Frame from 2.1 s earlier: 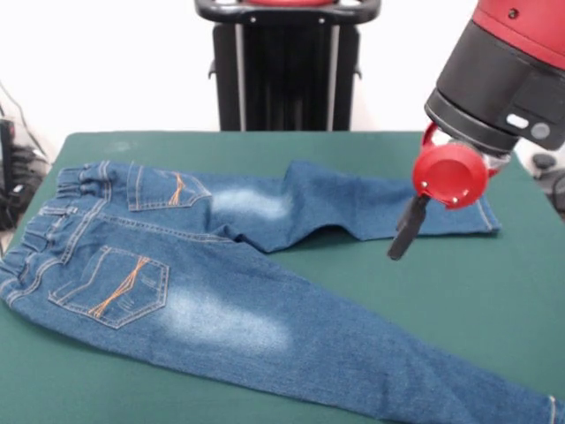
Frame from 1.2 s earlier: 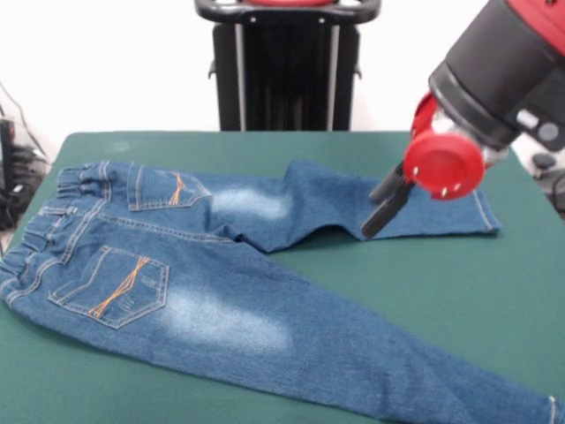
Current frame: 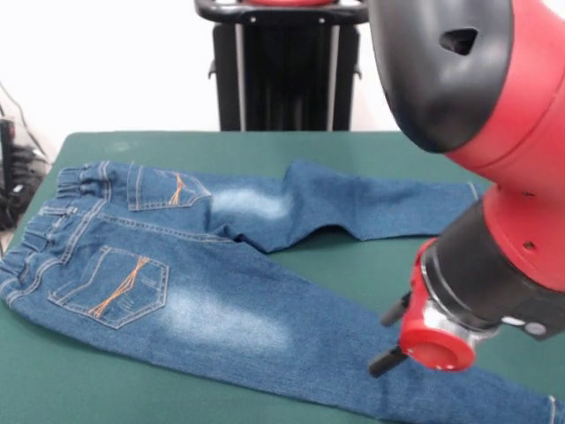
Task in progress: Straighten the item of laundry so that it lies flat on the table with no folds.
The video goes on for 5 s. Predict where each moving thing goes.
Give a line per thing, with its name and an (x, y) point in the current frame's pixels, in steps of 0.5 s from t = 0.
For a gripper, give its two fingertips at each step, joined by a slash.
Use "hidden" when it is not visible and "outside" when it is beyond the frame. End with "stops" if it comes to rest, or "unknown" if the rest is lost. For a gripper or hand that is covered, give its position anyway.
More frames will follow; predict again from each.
gripper: (369, 366)/(378, 330) (453, 376)/(463, 339) (507, 386)/(515, 349) (496, 407)/(505, 370) (483, 421)/(492, 386) outside/(500, 394) outside/(500, 392) (506, 422)/(514, 391) (518, 422)/(522, 394) stops

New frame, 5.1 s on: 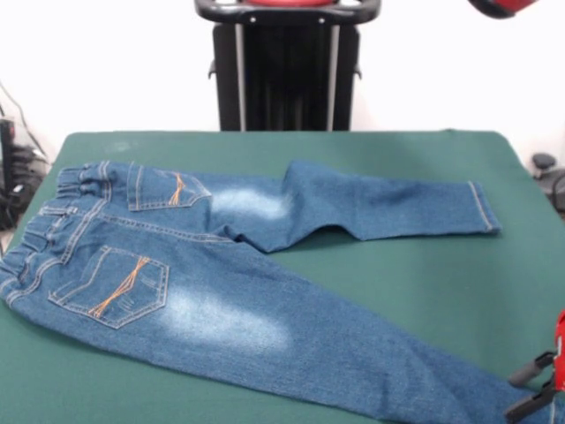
blue denim jeans: (249, 285) (249, 285) (249, 285) (249, 285) (249, 285) (249, 285) (249, 285) (251, 286) (257, 287) (263, 287) (265, 287)
gripper: (518, 421)/(521, 394) (516, 416)/(520, 390) (515, 413)/(518, 388) (509, 398)/(509, 398) (509, 399)/(509, 399) (511, 402)/(511, 402) (513, 402)/(513, 402) (517, 398)/(517, 398) (530, 383)/(530, 383) (537, 369)/(537, 369) (547, 375)/(547, 350)

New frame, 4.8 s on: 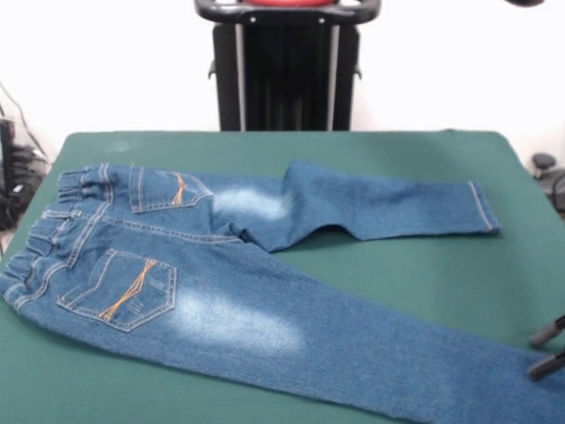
gripper: (540, 373)/(540, 356) (551, 374)/(551, 349) outside outside outside (524, 239)/(526, 225) (499, 227)/(502, 214) (487, 207)/(489, 195) (483, 194)/(483, 184) (476, 203)/(470, 191) (426, 199)/(406, 186)

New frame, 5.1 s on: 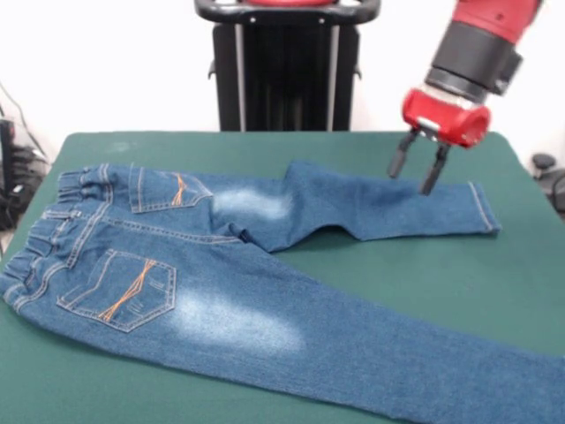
gripper: (418, 193)/(396, 180) (421, 155)/(393, 145) (447, 154)/(417, 147) (466, 160)/(435, 154) (489, 177)/(458, 171) (504, 201)/(472, 196) (504, 229)/(472, 222) (503, 234)/(472, 227) (503, 234)/(472, 227) (504, 234)/(473, 227) (497, 233)/(477, 228)

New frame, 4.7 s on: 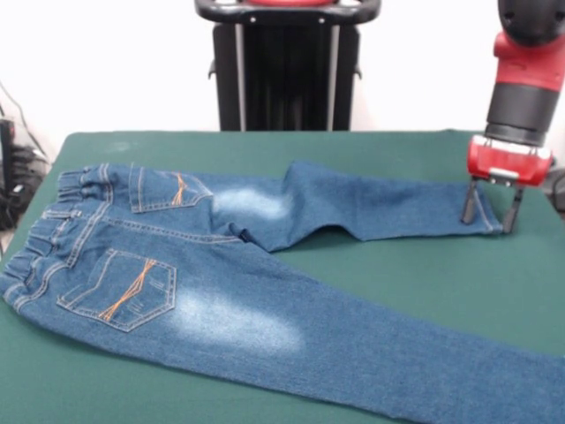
gripper: (504, 234)/(473, 227) (487, 230)/(487, 230) (488, 230)/(488, 230) (497, 230)/(497, 230) (499, 231)/(499, 231) (523, 236)/(494, 229) (525, 237)/(493, 229) (538, 224)/(505, 217) outside/(534, 169) outside/(536, 131) (556, 108)/(519, 104)

